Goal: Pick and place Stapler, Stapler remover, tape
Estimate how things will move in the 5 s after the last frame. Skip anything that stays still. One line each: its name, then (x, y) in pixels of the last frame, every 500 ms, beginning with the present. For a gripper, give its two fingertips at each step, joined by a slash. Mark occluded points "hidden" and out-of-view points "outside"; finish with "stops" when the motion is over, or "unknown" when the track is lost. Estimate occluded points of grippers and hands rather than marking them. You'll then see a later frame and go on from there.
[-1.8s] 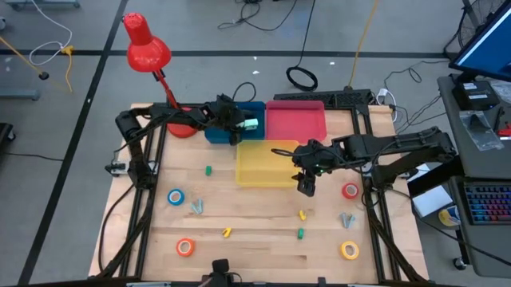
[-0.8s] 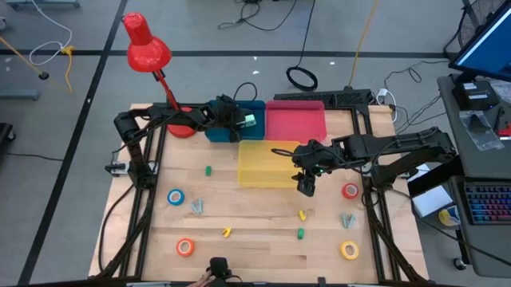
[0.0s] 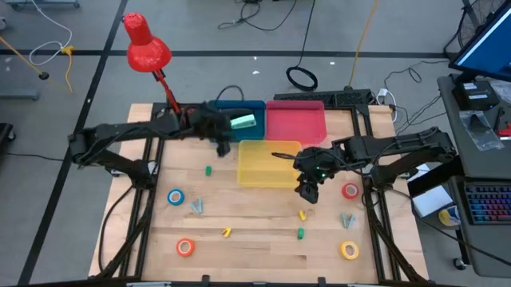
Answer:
robot's left gripper: (234, 131)/(237, 138) (220, 164)/(222, 170) (216, 165)/(219, 171) (216, 163)/(218, 170) (216, 163)/(218, 170) (215, 161)/(218, 168) stops
robot's right gripper: (296, 192)/(298, 182) (306, 205)/(316, 202) (297, 216)/(306, 217) (295, 214)/(303, 216) (307, 215)/(317, 218) (299, 206)/(307, 209) (307, 215)/(317, 216) (303, 213)/(314, 213) (301, 214)/(311, 213) (301, 215)/(312, 214) (306, 214)/(316, 213)

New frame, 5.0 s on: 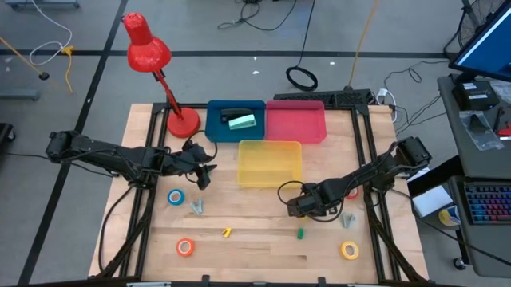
yellow staple remover: (302, 215) (303, 215) (304, 215) (303, 206) (278, 167) (255, 145) (240, 147) (239, 150) (239, 153) stops
robot's left gripper: (215, 158)/(218, 165) (215, 158)/(218, 165) (215, 158)/(218, 165) (222, 160)/(224, 168) (231, 159)/(231, 167) (230, 146)/(230, 152) (238, 152)/(238, 159) (242, 153)/(241, 162) (243, 154)/(242, 161) (242, 156)/(242, 158) (241, 158)/(241, 160)
robot's right gripper: (306, 214)/(316, 213) (305, 212)/(315, 211) (307, 211)/(313, 211) (304, 206)/(307, 206) (274, 157)/(275, 156) (252, 143)/(253, 143) (238, 147)/(238, 146) (237, 148)/(238, 147) (237, 152)/(238, 150) (237, 152)/(238, 151) (238, 162)/(240, 156)

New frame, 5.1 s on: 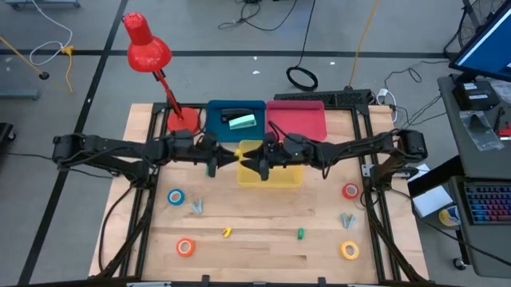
yellow staple remover: (238, 154) (224, 136) hidden hidden hidden (219, 130) (219, 130) (219, 130) (219, 130) (219, 130) hidden
robot's left gripper: (239, 156)/(240, 158) (218, 133)/(220, 134) (220, 125)/(222, 127) (215, 126)/(219, 130) (217, 125)/(224, 131) (205, 148)/(210, 153) (202, 157)/(209, 162) (201, 166)/(211, 171) (203, 169)/(212, 173) (207, 170)/(209, 172) (222, 128)/(225, 130)
robot's right gripper: (240, 162)/(243, 155) (245, 156)/(247, 148) stops

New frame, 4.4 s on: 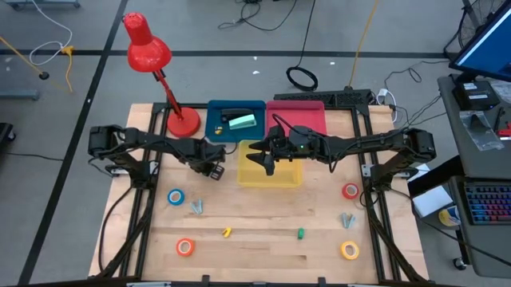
yellow staple remover: (227, 232) (227, 232) (227, 232) (227, 232) (227, 232) (227, 232) (227, 232) (227, 232) (227, 232) hidden (231, 244)
robot's left gripper: (205, 170)/(208, 172) (220, 138)/(223, 140) (216, 128)/(220, 130) (218, 129)/(220, 130) (220, 146)/(222, 148) (225, 187)/(226, 190) (242, 215)/(245, 220) (229, 223)/(236, 229) (227, 221)/(234, 225) (227, 226)/(234, 230) (226, 231)/(233, 235)
robot's right gripper: (246, 155)/(249, 147) (246, 155)/(249, 147) (246, 155)/(249, 147) (246, 155)/(249, 147) (246, 155)/(249, 146) (246, 155)/(249, 147) (250, 172)/(251, 163) stops

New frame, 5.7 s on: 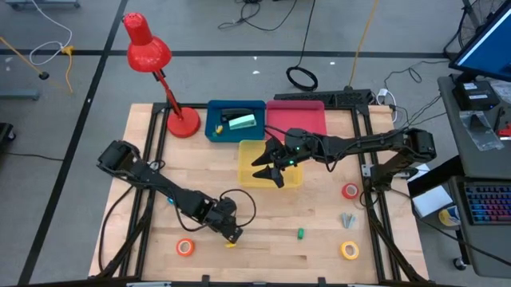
robot's left gripper: (229, 228)/(235, 233) (230, 233)/(236, 241) (228, 244)/(232, 253) (228, 238)/(232, 247) (229, 235)/(231, 245) (229, 237)/(231, 246) (228, 237)/(230, 246) (229, 239)/(229, 242) (216, 183)/(217, 186) (212, 122)/(214, 124) (211, 120)/(213, 121)

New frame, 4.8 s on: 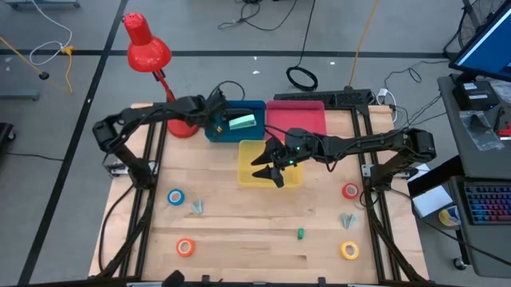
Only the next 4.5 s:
robot's left gripper: (207, 119)/(208, 121) (218, 120)/(220, 121) (219, 121)/(222, 124) (218, 117)/(224, 123) (227, 123)/(233, 129) (229, 163)/(233, 170) (217, 170)/(219, 178) (211, 173)/(211, 182) stops
robot's right gripper: (252, 174)/(251, 164) (251, 173)/(251, 163) (251, 173)/(251, 163) (251, 173)/(251, 163) (263, 197)/(261, 191) (312, 227)/(316, 218) (300, 233)/(310, 228) (298, 228)/(310, 228) (296, 225)/(308, 227) (293, 234)/(305, 236)

